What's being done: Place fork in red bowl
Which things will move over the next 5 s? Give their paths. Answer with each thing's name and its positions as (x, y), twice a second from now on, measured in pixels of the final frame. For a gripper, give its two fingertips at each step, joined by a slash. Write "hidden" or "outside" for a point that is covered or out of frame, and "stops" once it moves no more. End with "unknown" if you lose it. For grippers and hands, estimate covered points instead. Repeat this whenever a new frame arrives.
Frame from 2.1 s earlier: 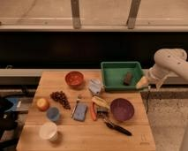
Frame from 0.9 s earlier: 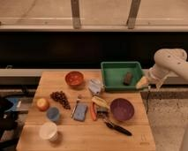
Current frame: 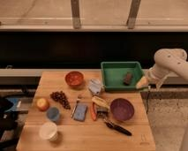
robot's right gripper: (139, 86)/(159, 86) (132, 87)/(151, 84) (111, 86)/(127, 78) (96, 84)/(111, 74) (97, 84)/(111, 74) (87, 85)/(101, 75) (79, 88)/(92, 77) (75, 89)/(86, 78) (75, 89)/(87, 78) (72, 93)/(83, 82) (73, 98)/(84, 87)

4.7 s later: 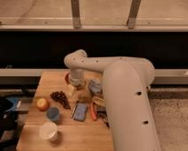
metal fork: (76, 106) (76, 106) (76, 106) (76, 106) (76, 107) (75, 108) (77, 104) (79, 101) (80, 97) (81, 86) (85, 75)
blue sponge: (80, 112) (80, 112) (80, 112) (80, 112) (80, 112) (80, 112) (83, 112) (85, 111) stops
robot's right gripper: (72, 95)/(83, 84) (73, 99)/(85, 89) (72, 100)/(83, 91) (73, 102)/(85, 92) (76, 100)/(83, 95) (79, 98)/(80, 97) (78, 95)/(79, 94) (79, 92)/(80, 91) (80, 87)/(81, 87) (83, 77)/(83, 76) (88, 66)/(89, 65)

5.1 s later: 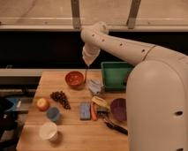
metal fork: (87, 72) (97, 63) (93, 62) (89, 60) (83, 61) (75, 67) (73, 74) (73, 78) (73, 80) stops
red bowl: (74, 79) (74, 79) (74, 79) (74, 79) (74, 79) (74, 79) (74, 79) (71, 82) (69, 83) stops
robot's right gripper: (89, 63)/(90, 63) (101, 55)/(102, 54) (108, 52)/(109, 52) (98, 50)/(99, 49) (89, 51)/(90, 51) (80, 58)/(81, 58) (77, 66)/(78, 66) (75, 71)/(79, 70) (72, 73)/(83, 69) (73, 73)/(86, 67) (76, 69)/(90, 61)

